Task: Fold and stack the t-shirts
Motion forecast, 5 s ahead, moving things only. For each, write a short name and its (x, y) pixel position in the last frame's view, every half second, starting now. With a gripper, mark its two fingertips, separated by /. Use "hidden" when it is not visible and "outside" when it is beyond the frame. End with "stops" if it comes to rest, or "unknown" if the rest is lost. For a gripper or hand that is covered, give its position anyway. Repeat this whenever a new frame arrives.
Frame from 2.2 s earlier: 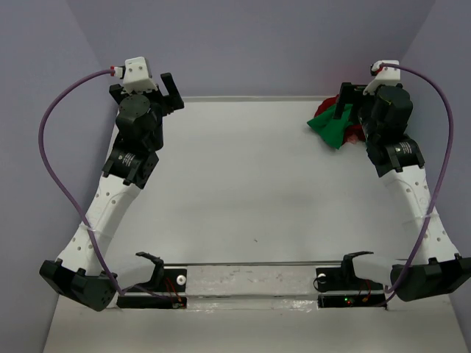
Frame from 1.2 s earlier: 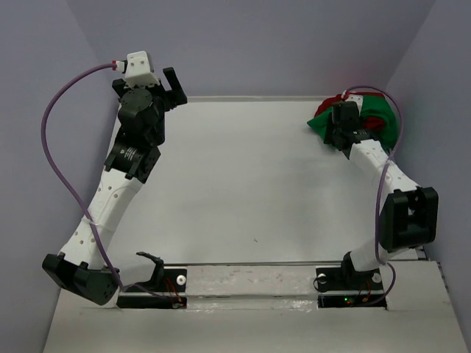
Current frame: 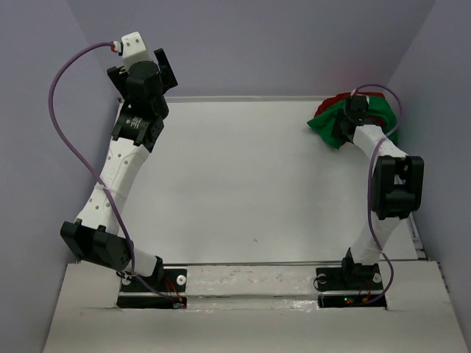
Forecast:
green t-shirt: (353, 121) (354, 119) (356, 113) (363, 88) (341, 104) (353, 126) (332, 124) (240, 143) stops
robot's left gripper: (131, 79)/(160, 68) (134, 78)/(163, 67) (138, 79)/(167, 69) (141, 85)/(170, 75) (142, 90)/(171, 81) (121, 90)/(152, 78) (118, 92)/(149, 78) (104, 89)/(136, 74) (138, 87)/(167, 79) (165, 71)/(187, 67) (168, 96)/(187, 92)
robot's right gripper: (337, 135)/(348, 137) (338, 134)/(338, 134) (356, 71)/(356, 71) (363, 15)/(363, 15) outside (413, 10)/(413, 10) (256, 49)/(256, 49) (203, 101)/(223, 82) (298, 78)/(303, 77) (283, 103)/(292, 101) (295, 113)/(304, 112)

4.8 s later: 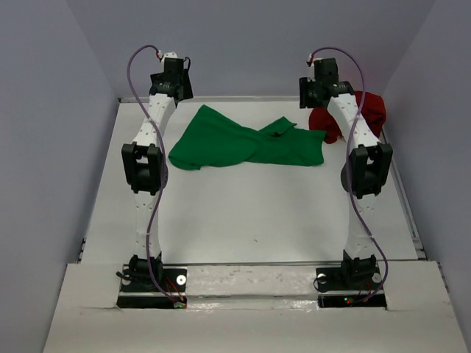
robot's left gripper: (165, 98)/(184, 94) (170, 99)/(190, 95) (174, 92)/(194, 88) (177, 94)/(198, 91) (180, 96)/(201, 94) (181, 96)/(201, 94) (182, 98)/(202, 97) (181, 100)/(201, 98) (182, 99)/(202, 98) (185, 100)/(205, 99) (185, 105)/(205, 103)
robot's right gripper: (298, 105)/(308, 104) (290, 126)/(298, 126) (288, 128)/(295, 128) (286, 123)/(298, 122) (284, 123)/(295, 123) (283, 117)/(295, 117) (283, 115)/(296, 114) (283, 124)/(294, 124) (287, 125)/(291, 125) (289, 125)/(289, 125) (290, 108)/(290, 108)

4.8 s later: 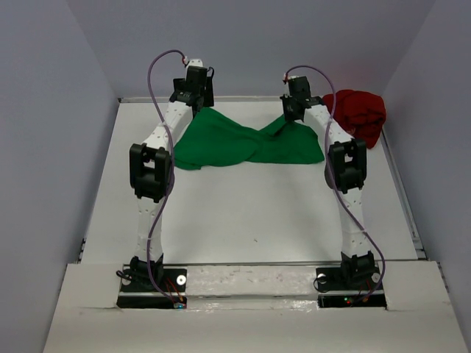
green t-shirt: (241, 142) (237, 145) (233, 147) (244, 152) stops
robot's left gripper: (184, 102)/(205, 101) (183, 103)/(204, 102) (177, 102)/(199, 100) (178, 101)/(200, 99) (182, 100)/(204, 98) (200, 97)/(220, 98) (221, 106)/(238, 107) (219, 115)/(235, 113) (218, 117)/(233, 114) (216, 115)/(231, 111) (218, 119)/(232, 115)
robot's right gripper: (289, 117)/(289, 117) (291, 114)/(291, 114) (282, 133)/(282, 133) (263, 182)/(284, 176) (277, 181)/(284, 180) (274, 177)/(284, 176) (272, 176)/(282, 174) stops

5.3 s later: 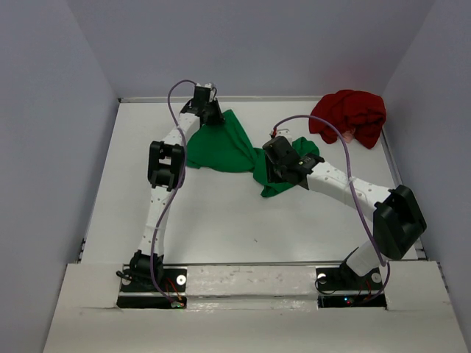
green t-shirt: (246, 153) (248, 163) (243, 171) stops
robot's left gripper: (224, 122)/(224, 122) (208, 158)/(208, 158) (203, 142)/(203, 142) (202, 156)/(204, 156) (177, 153)/(179, 151) (183, 164)/(188, 161) (185, 163)/(191, 160) (186, 162)/(186, 162) (186, 159)/(186, 159) stops
robot's right gripper: (271, 175)/(280, 174) (271, 162)/(281, 161) (264, 170)/(282, 167) (272, 163)/(291, 161) (275, 160)/(293, 157) (276, 160)/(295, 157) (277, 159)/(295, 156) (278, 159)/(296, 157) (280, 175)/(296, 174) (286, 191)/(298, 191) (282, 190)/(292, 191)

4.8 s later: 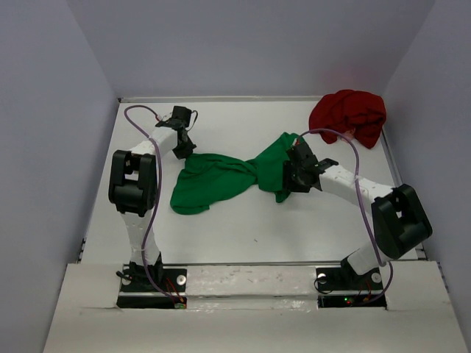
robot's left gripper: (187, 156)/(187, 156) (188, 156)/(188, 156) (189, 156)/(189, 156) (190, 156)/(190, 156) (193, 156)/(193, 156) (194, 156)/(194, 156) (196, 156)/(196, 156) (196, 156)/(196, 156) (197, 156)/(197, 156) (197, 156)/(197, 156) (194, 126)/(194, 126)
robot's right gripper: (283, 189)/(293, 190) (281, 190)/(291, 191) (282, 184)/(292, 185) (284, 182)/(284, 182) (275, 161)/(275, 161) (262, 169)/(277, 165) (267, 166)/(278, 164) (275, 164)/(287, 162) (273, 167)/(279, 167) (277, 166)/(277, 166) (300, 120)/(300, 120)

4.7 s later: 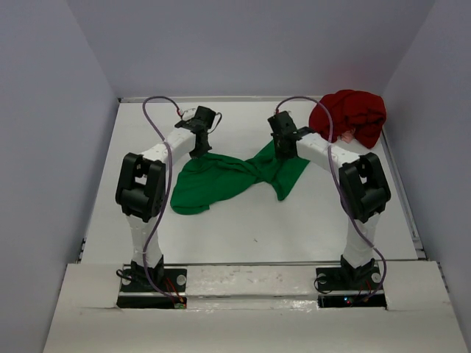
green t-shirt: (240, 172) (257, 167) (273, 163) (271, 171) (253, 148) (247, 156) (247, 181) (251, 178) stops
robot's left gripper: (198, 154)/(198, 154) (176, 107)/(176, 107) (145, 108)/(145, 108) (143, 116)/(143, 116) (162, 114)/(162, 114) (126, 116)/(126, 116) (161, 122)/(161, 122) (193, 139)/(193, 139) (192, 151)/(204, 147) (183, 148)/(204, 140) (197, 137)/(216, 132)
robot's right gripper: (285, 156)/(285, 156) (330, 97)/(330, 97) (410, 70)/(410, 70) (393, 79)/(393, 79) (357, 76)/(357, 76) (364, 77)/(364, 77) (313, 86)/(313, 86) (314, 100)/(314, 100) (308, 107)/(310, 106) (297, 107)/(313, 104) (268, 139)/(281, 134)

